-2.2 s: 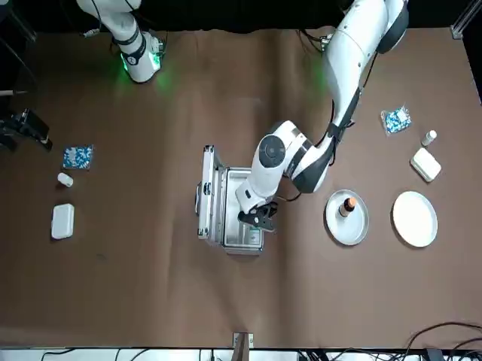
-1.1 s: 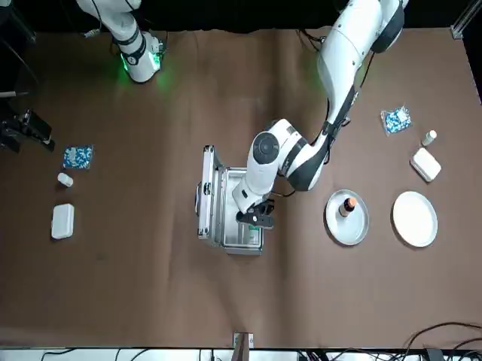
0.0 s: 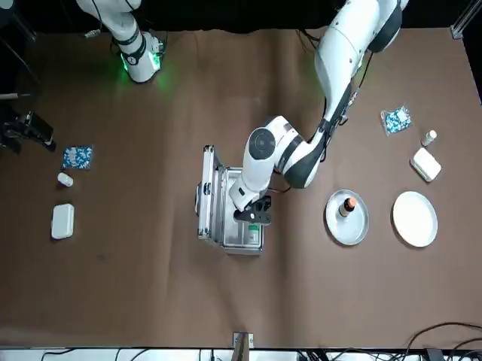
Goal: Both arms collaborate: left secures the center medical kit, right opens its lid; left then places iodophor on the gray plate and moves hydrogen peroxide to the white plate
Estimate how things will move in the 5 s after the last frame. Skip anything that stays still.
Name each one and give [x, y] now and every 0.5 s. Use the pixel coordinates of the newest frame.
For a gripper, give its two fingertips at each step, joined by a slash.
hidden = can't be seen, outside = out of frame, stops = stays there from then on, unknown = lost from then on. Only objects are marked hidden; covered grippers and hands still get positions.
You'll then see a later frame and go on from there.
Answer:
white bottle with green label: [254, 230] [254, 230] [253, 230] [253, 229] [252, 229] [253, 224] [257, 217] [279, 219] [310, 213] [340, 208] [380, 206]
left gripper: [53, 150]/[19, 152] [56, 152]/[22, 153] [59, 155]/[25, 156] [61, 157]/[28, 159] stops
right gripper: [246, 218]/[260, 220] [246, 220]/[260, 222] [248, 220]/[258, 221] [249, 220]/[257, 221] [249, 220]/[256, 221] [249, 213]/[256, 214] [252, 205]/[259, 208] [275, 202]/[278, 210] [306, 197]/[307, 205] [336, 196]/[336, 203] [375, 195]/[375, 202]

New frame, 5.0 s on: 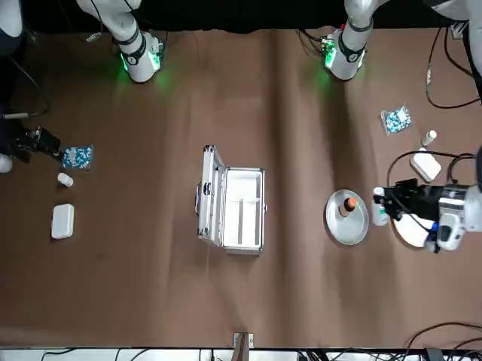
white bottle with green label: [380, 206] [405, 205] [412, 205] [420, 209] [422, 212] [423, 215] [423, 215] [423, 215] hidden hidden hidden
left gripper: [62, 160]/[29, 161] [59, 160]/[25, 161] [48, 160]/[15, 159] [48, 160]/[14, 159] [47, 157]/[13, 155] [46, 155]/[12, 152] [50, 155]/[16, 154] [56, 155]/[21, 156] [59, 156]/[23, 157] [63, 154]/[28, 156] [67, 153]/[31, 156]
right gripper: [375, 195]/[375, 202] [407, 193]/[407, 204] [416, 194]/[416, 206] [423, 198]/[425, 211] [424, 202]/[428, 214] [424, 204]/[429, 219] [419, 200]/[422, 221] [414, 194]/[414, 223] [390, 190]/[382, 220] [361, 187]/[344, 212] [352, 188]/[335, 208]

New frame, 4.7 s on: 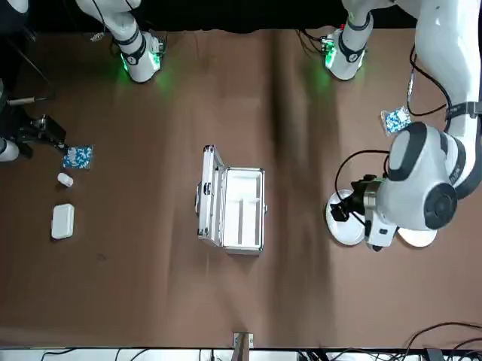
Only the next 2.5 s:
right gripper: [352, 186]/[331, 208] [353, 190]/[339, 207] [354, 193]/[346, 206] [357, 196]/[354, 205] [370, 186]/[370, 196] [368, 163]/[369, 177]

